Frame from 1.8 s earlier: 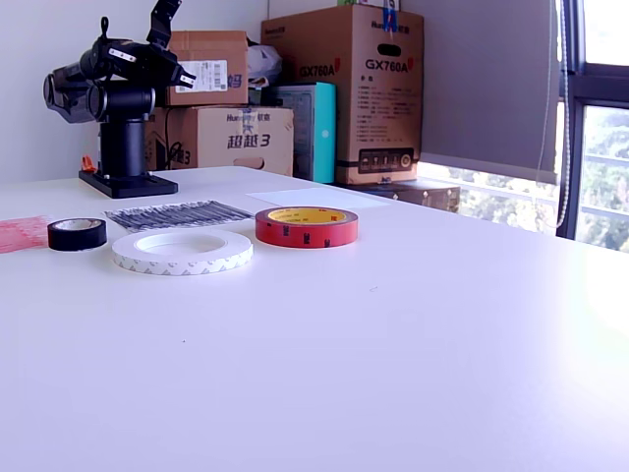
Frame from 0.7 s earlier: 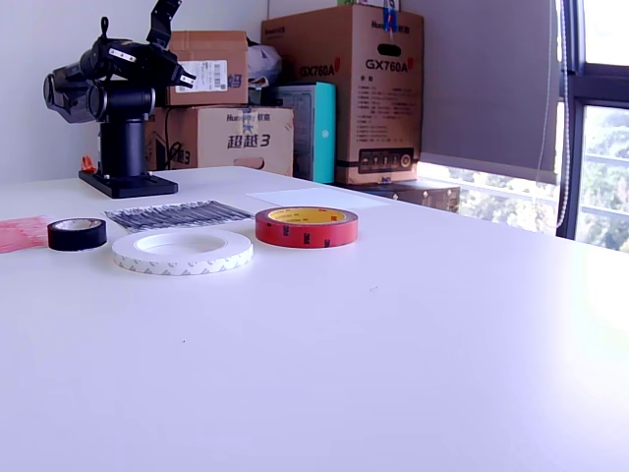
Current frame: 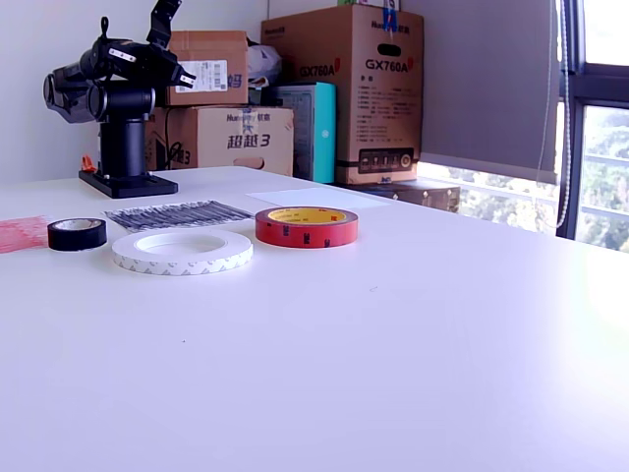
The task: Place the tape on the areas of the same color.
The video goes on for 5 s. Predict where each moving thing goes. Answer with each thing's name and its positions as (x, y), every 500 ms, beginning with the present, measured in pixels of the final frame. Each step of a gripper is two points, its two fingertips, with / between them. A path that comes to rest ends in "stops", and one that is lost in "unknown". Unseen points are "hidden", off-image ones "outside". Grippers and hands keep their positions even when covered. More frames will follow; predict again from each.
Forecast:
black gripper: (167, 81)/(171, 83) (167, 81)/(171, 83) (167, 81)/(171, 83) (167, 81)/(171, 83) outside outside outside outside (280, 154)/(289, 153) (281, 177)/(295, 175) (276, 196)/(302, 193)

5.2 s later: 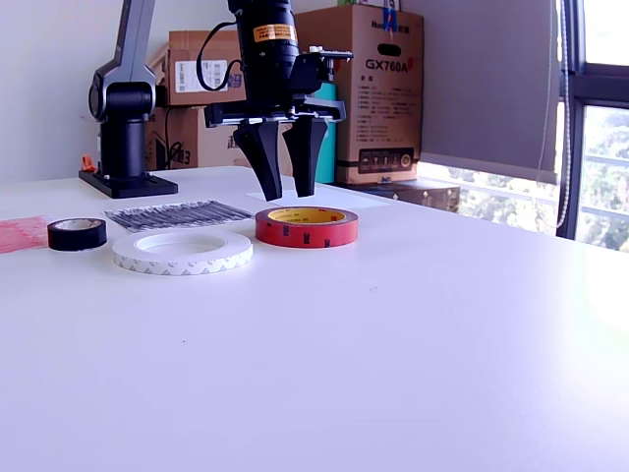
black gripper: (273, 199)/(305, 195) (253, 194)/(289, 190) (213, 186)/(251, 184) (162, 171)/(202, 169) (113, 178)/(152, 176) (100, 193)/(138, 192) (105, 207)/(145, 205) (111, 221)/(152, 218) (109, 233)/(150, 231) (99, 241)/(141, 239) (96, 254)/(135, 252)

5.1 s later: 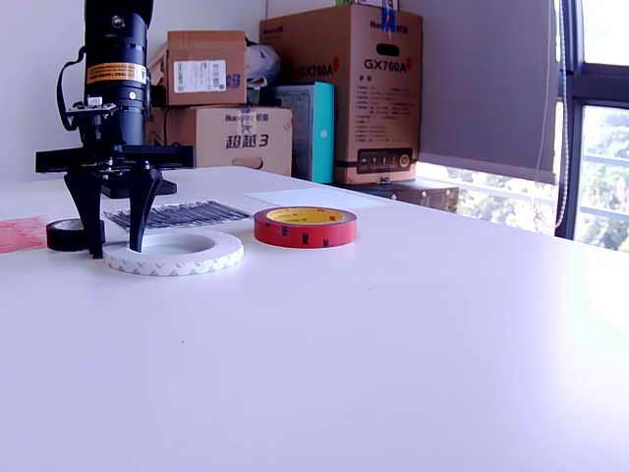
white tape roll: (173, 252) (168, 252) (261, 130) (358, 156) (340, 175) (332, 177) (315, 186) (319, 186) (317, 189) (315, 194) (317, 197)
black gripper: (96, 257)/(135, 255) (97, 256)/(128, 255) (191, 143)/(221, 137) (335, 162)/(350, 154) (332, 182)/(340, 175) (316, 184)/(327, 177) (293, 194)/(306, 188) (300, 194)/(312, 187) (299, 198)/(312, 191) (293, 199)/(308, 193) (301, 189)/(319, 184)

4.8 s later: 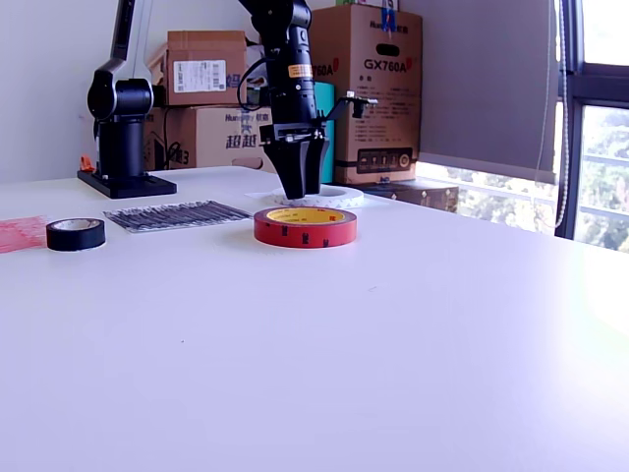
black tape roll: (77, 234) (77, 234) (77, 234) (77, 234) (77, 234) (77, 234) (77, 234) (77, 234) (80, 232) (95, 222) (144, 206)
black gripper: (295, 198)/(313, 193) (311, 176)/(329, 171) (227, 169)/(261, 166) (144, 175)/(189, 172) (83, 186)/(131, 186) (67, 200)/(116, 200) (70, 216)/(118, 215) (70, 223)/(118, 222) (77, 232)/(122, 231) (104, 222)/(131, 221) (159, 205)/(175, 204)

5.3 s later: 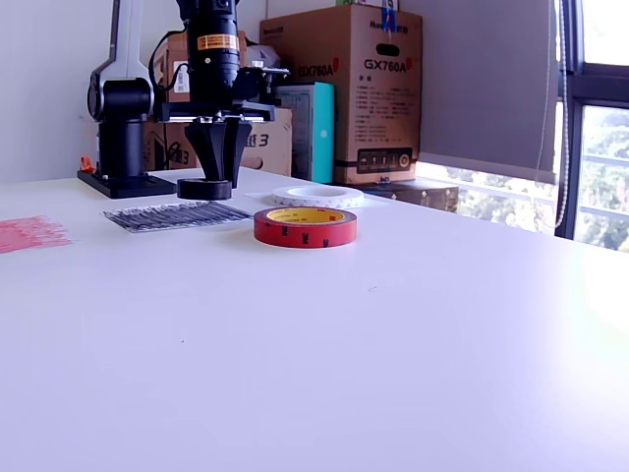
black tape roll: (204, 190) (196, 197) (188, 205) (181, 209) (177, 204) (178, 202) (181, 206) stops
black gripper: (217, 189)/(232, 187) (207, 197)/(221, 194) (198, 204)/(211, 202) (189, 209)/(202, 206) (185, 204)/(198, 201) (186, 202)/(200, 199) (189, 200)/(206, 197) (205, 196)/(228, 192) (229, 189)/(258, 185) (247, 189)/(283, 184) (237, 203)/(282, 197)

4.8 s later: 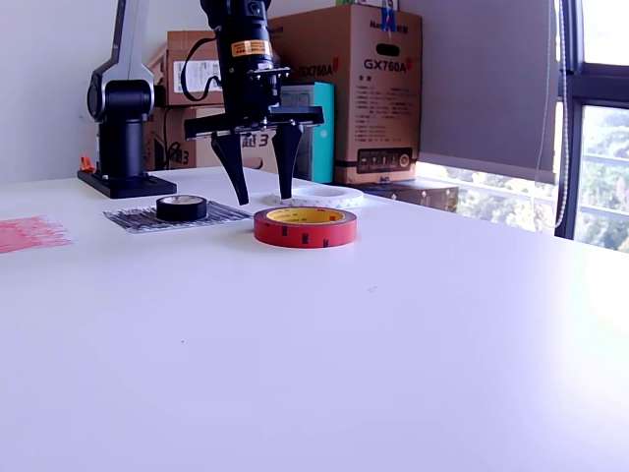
red tape roll: (306, 227) (306, 227) (306, 227) (306, 227) (299, 229) (298, 210) (171, 168) (81, 168) (15, 196) (6, 211) (1, 222)
black gripper: (244, 204)/(286, 198) (228, 202)/(277, 196) (239, 212)/(289, 206) (231, 228)/(281, 221) (235, 231)/(267, 227) (241, 210)/(261, 207) (117, 167)/(136, 166) (42, 165)/(54, 165) (0, 191)/(0, 191) outside outside

